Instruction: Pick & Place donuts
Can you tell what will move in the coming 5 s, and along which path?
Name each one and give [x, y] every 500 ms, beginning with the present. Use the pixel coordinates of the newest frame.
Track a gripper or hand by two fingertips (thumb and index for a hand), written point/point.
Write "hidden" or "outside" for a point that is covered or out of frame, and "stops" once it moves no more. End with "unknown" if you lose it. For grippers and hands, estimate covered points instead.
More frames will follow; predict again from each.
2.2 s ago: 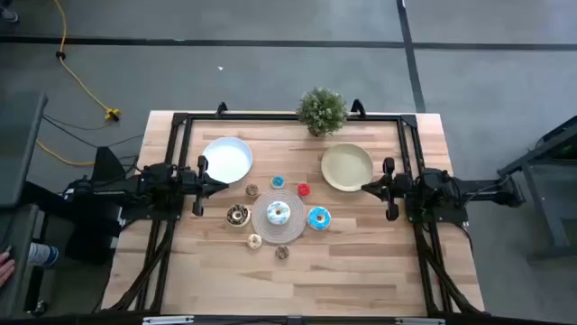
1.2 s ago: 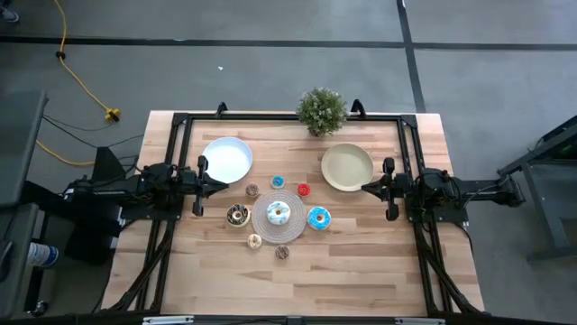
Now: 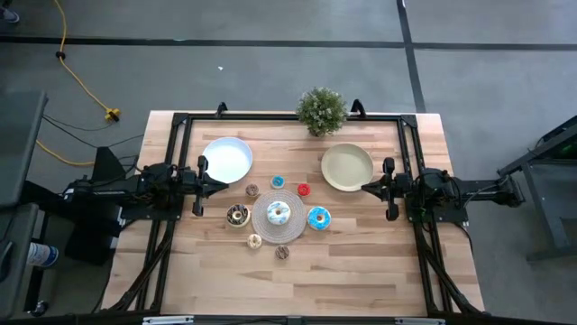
robot's left gripper: [229, 187]/[229, 187] [229, 187]/[229, 187] [226, 176]/[226, 176] [222, 170]/[222, 170] [218, 169]/[218, 169] [225, 178]/[226, 183] [228, 193]/[229, 202] [227, 189]/[228, 200] [226, 189]/[231, 199] [234, 194]/[240, 204] [232, 196]/[237, 206]

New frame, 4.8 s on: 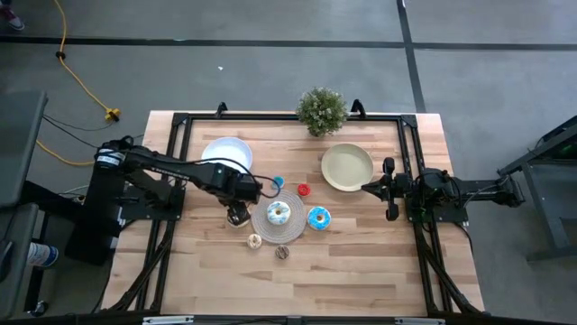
large chocolate sprinkled donut: [238, 215] [238, 215] [238, 215] [238, 215] [238, 215] [238, 215] [238, 215] [236, 210] [229, 188] [222, 165] [217, 155]
robot's left gripper: [235, 196]/[239, 207] [232, 199]/[237, 209] [233, 201]/[237, 211] [235, 202]/[239, 212] [235, 204]/[239, 214] [236, 205]/[239, 215] [236, 207]/[238, 214] [235, 204]/[237, 211] [226, 181]/[230, 186] [220, 157]/[225, 161] [213, 148]/[218, 150]

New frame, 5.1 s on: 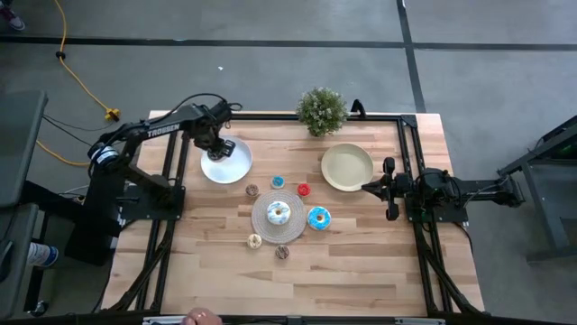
human hand: [188, 319]/[183, 322] [189, 312]/[181, 320] [191, 310]/[183, 318] [191, 310]/[183, 318] [193, 308]/[186, 315] [206, 320]/[201, 323] outside outside outside outside outside
robot's left gripper: [211, 148]/[216, 150] [207, 151]/[213, 152] [209, 152]/[215, 153] [204, 149]/[216, 152] [214, 141]/[226, 146] [234, 135]/[243, 144] [250, 150]/[257, 161] [264, 186]/[266, 199] [272, 203]/[266, 217] [277, 208]/[269, 220] [280, 208]/[273, 221]

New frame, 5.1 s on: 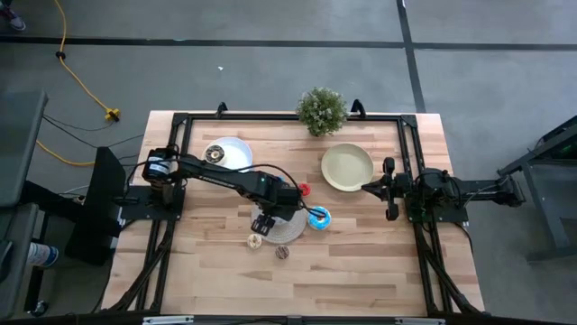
large white donut with blue drizzle: [279, 213] [279, 213] [279, 213] [279, 213] hidden hidden hidden hidden [239, 156] [236, 151] [236, 150]
robot's left gripper: [280, 208]/[273, 221] [280, 210]/[273, 223] [281, 211]/[276, 225] [281, 210]/[277, 224] [281, 208]/[277, 222] [278, 211]/[276, 218] [273, 195]/[274, 201] [251, 166]/[255, 171] [242, 154]/[246, 158] stops

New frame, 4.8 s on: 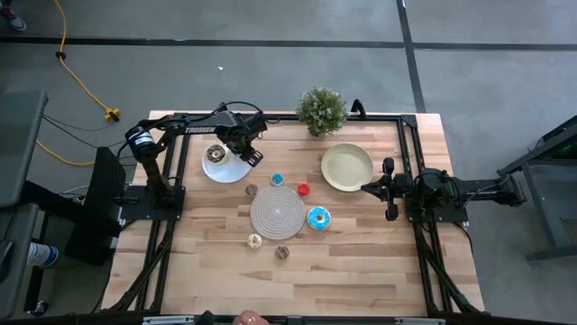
robot's left gripper: [242, 151]/[247, 155] [240, 149]/[248, 157] [240, 144]/[249, 151] [252, 140]/[259, 149] [274, 158]/[279, 170] [293, 195]/[295, 208] [315, 218]/[309, 230] stops

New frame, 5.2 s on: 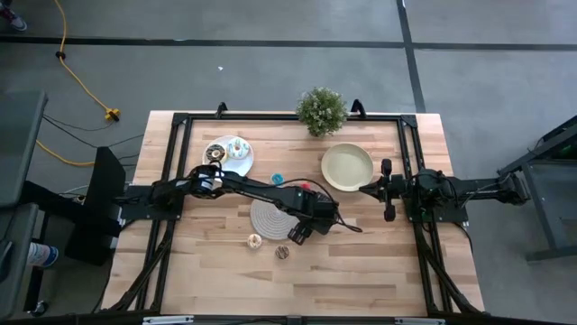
large blue sprinkled donut: hidden hidden hidden hidden hidden [270, 169] [244, 169] [231, 170] [227, 168] stops
robot's left gripper: [320, 219]/[312, 229] [319, 220]/[313, 229] [318, 216]/[314, 223] [315, 200]/[314, 208] [304, 184]/[307, 191] [275, 169]/[280, 175] [253, 170]/[259, 174] [237, 172]/[243, 176] [232, 165]/[238, 169] stops

